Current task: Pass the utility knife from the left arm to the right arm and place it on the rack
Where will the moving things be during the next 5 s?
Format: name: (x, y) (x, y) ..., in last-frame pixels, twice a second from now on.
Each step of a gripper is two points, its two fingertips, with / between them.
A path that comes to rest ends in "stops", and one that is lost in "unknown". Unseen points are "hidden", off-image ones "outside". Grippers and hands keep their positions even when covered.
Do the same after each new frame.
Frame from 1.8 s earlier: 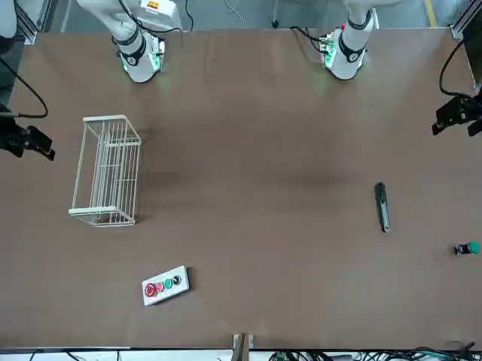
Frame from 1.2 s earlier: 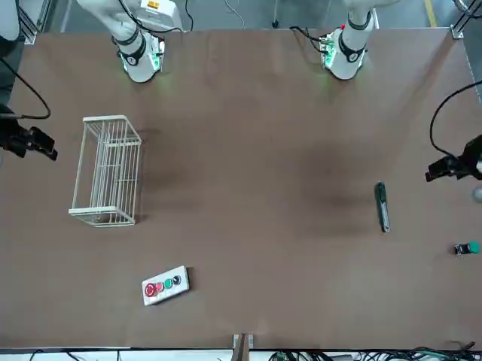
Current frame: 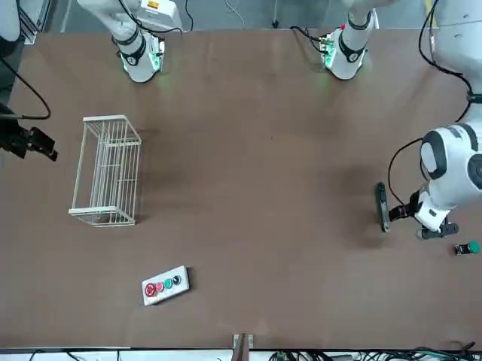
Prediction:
green utility knife: (383, 207) (383, 207) (383, 207) (383, 207) (384, 207) (385, 207) (384, 207) (363, 204) (332, 193) (296, 177) (258, 151)
left gripper: (56, 160)/(23, 158) (56, 160)/(23, 158) (58, 160)/(24, 158) (58, 160)/(25, 157) (59, 159)/(26, 156) (61, 157)/(29, 155) (66, 151)/(33, 151) (81, 145)/(48, 148) (104, 137)/(74, 151) (134, 122)/(111, 156) (184, 117)/(167, 156)
right gripper: (387, 219)/(404, 217) (381, 219)/(396, 216) (380, 219)/(394, 216) (380, 219)/(391, 217) (381, 219)/(391, 217) (382, 221)/(392, 218) (384, 223)/(394, 219) (368, 222)/(377, 216) (342, 210)/(348, 202) (307, 191)/(312, 181) (270, 165)/(274, 155)

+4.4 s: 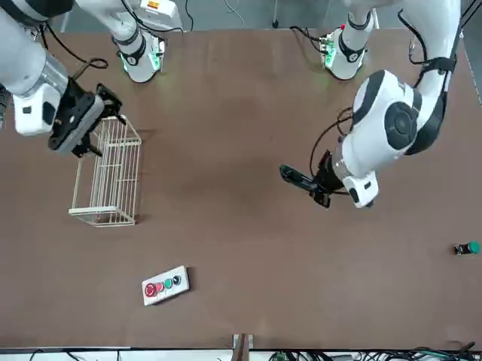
green utility knife: (304, 182) (265, 156) (250, 148) (249, 147) (248, 146) (247, 143) (247, 142) (246, 144) (245, 145) (238, 151) (213, 157)
left gripper: (124, 123)/(100, 156) (174, 118)/(156, 156) (210, 119)/(199, 156) (231, 116)/(220, 152) (241, 118)/(231, 151) (242, 126)/(235, 149) (240, 132)/(236, 146) (239, 133)/(234, 147) (238, 135)/(233, 148) (232, 140)/(225, 153) (210, 146)/(202, 157)
right gripper: (315, 196)/(320, 187) (277, 170)/(282, 160) (263, 161)/(268, 151) (261, 160)/(266, 150) (260, 159)/(265, 150) (258, 156)/(263, 147) (258, 156)/(263, 147) (258, 159)/(264, 146) (258, 161)/(265, 146) (266, 167)/(275, 132) (298, 169)/(306, 119)

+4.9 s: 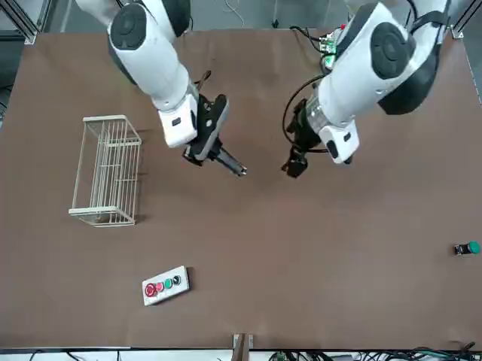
green utility knife: (223, 156) (176, 161) (127, 157) (95, 157) (90, 162) (96, 167) (100, 170) (102, 174) stops
left gripper: (219, 146)/(212, 157) (174, 148)/(163, 157) (127, 143)/(115, 149) (96, 144)/(84, 148) (92, 149)/(80, 152) (98, 155)/(87, 158) (102, 158)/(92, 161) (106, 160)/(96, 163) (111, 162)/(99, 163) stops
right gripper: (288, 167)/(297, 114) (335, 179)/(343, 137) (372, 177)/(385, 143) (404, 159)/(418, 139) (423, 132)/(451, 124) (433, 119)/(470, 113) (431, 112)/(468, 107) (425, 105)/(462, 102) (423, 109)/(460, 106) (421, 111)/(458, 108) (420, 111)/(457, 108)

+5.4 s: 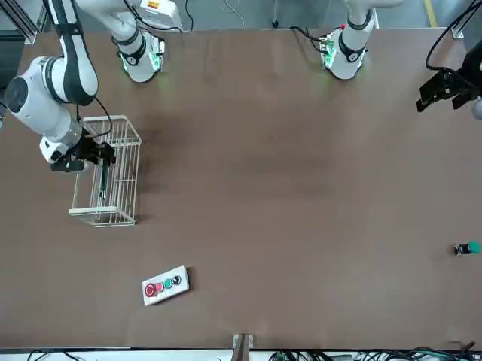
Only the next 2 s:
left gripper: (114, 162)/(96, 163) (95, 141)/(72, 144) (71, 128)/(44, 132) (47, 142)/(15, 146) (37, 163)/(1, 165)

